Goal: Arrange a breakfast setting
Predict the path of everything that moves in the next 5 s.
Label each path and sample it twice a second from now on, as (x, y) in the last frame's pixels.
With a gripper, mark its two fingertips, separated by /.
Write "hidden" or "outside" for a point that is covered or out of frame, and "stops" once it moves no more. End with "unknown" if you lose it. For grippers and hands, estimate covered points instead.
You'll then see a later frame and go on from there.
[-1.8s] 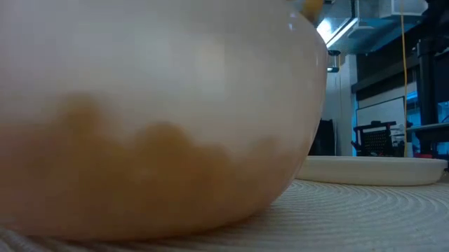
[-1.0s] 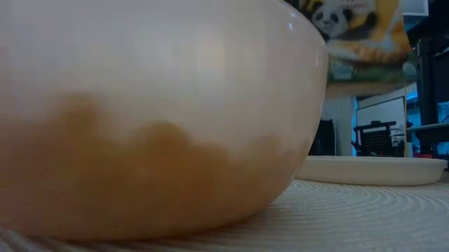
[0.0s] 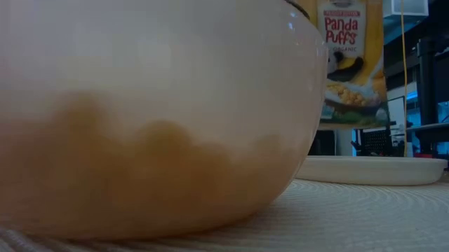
Panda Puffs cereal box: (342, 50) (346, 55) (346, 54) (344, 50) (328, 46) (322, 39) (325, 33) (338, 13) (365, 4) (380, 7) (347, 50)

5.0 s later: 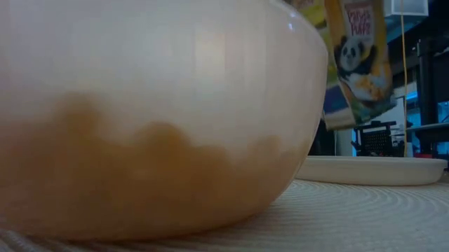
Panda Puffs cereal box: (347, 50) (335, 74) (351, 88) (348, 88) (349, 88) (350, 88) (351, 88) (349, 92) (348, 98) (350, 102) (348, 105)
black gripper: outside outside outside outside outside outside (342, 63)/(365, 80) (342, 72)/(354, 81) (343, 81)/(354, 95) (351, 85)/(359, 96) (352, 86)/(363, 93)

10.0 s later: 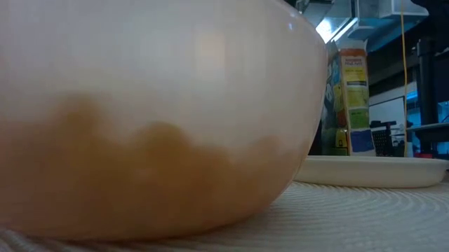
brown bagel half: hidden hidden (267, 14) (335, 83) (373, 125) (390, 126) (381, 146) (377, 158) stops
white plate: (363, 172) (363, 172) (363, 172) (363, 172) (363, 172) (359, 171) (350, 170) stops
black gripper: outside outside outside (376, 88)/(372, 83) (398, 92)/(389, 85) (428, 98)/(413, 89) (436, 114)/(410, 108) outside outside outside outside

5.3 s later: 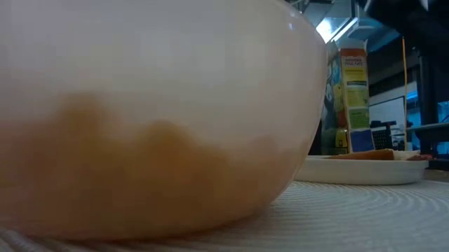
black gripper: outside (203, 80)/(235, 84) (214, 126)/(246, 126) (216, 130)/(243, 130) (217, 130)/(242, 130) (210, 102)/(235, 102) (200, 67)/(224, 67) outside (253, 46)/(270, 46) (267, 83)/(287, 82) (284, 121)/(305, 116)

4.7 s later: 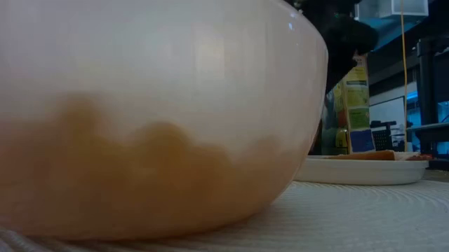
black gripper: (277, 109)/(298, 106) (289, 129)/(310, 123) (283, 136)/(320, 134) (283, 131)/(337, 133) outside outside outside outside outside outside outside

